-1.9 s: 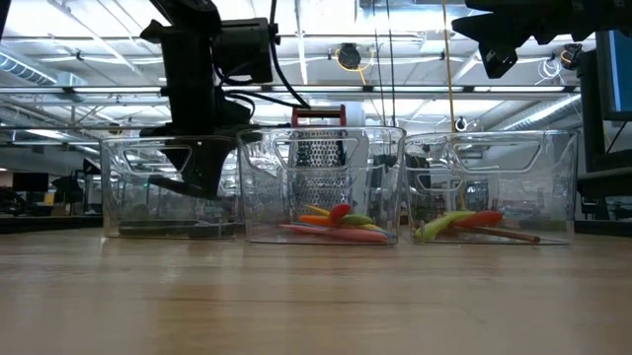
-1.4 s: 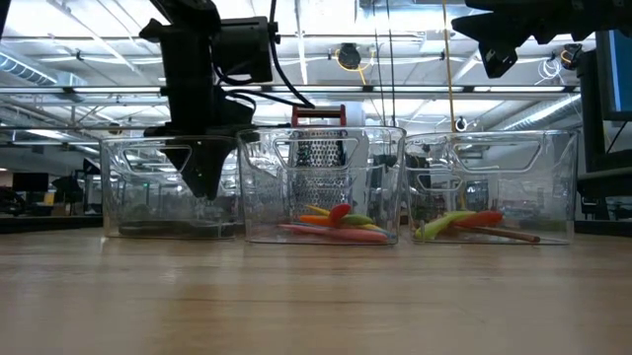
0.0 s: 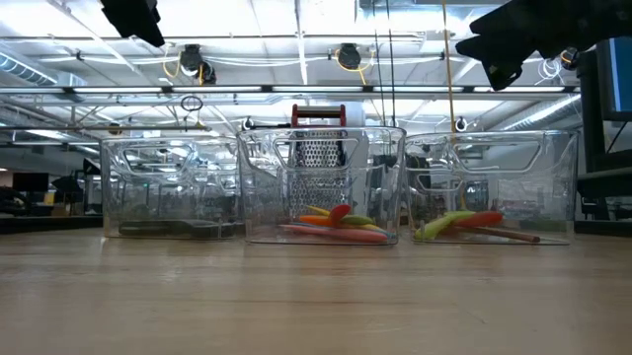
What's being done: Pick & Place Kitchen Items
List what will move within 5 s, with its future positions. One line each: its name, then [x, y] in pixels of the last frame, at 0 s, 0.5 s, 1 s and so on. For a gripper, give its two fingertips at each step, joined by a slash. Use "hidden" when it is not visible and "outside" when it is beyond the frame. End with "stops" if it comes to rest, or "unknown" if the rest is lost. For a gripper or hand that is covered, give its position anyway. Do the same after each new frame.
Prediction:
robot's left gripper: [163, 46]/[155, 33] [139, 17]/outside [109, 36]/[81, 12] [131, 72]/[114, 58] [133, 85]/[116, 74] [127, 102]/[111, 93] [129, 96]/[112, 87] [130, 99]/[114, 89] stops
robot's right gripper: [468, 29]/[456, 47] [468, 32]/[457, 49] [470, 30]/[458, 47] [493, 37]/[480, 52] [511, 52]/[496, 66] [520, 63]/[505, 76] [517, 77]/[503, 86] [518, 87]/[503, 96] stops

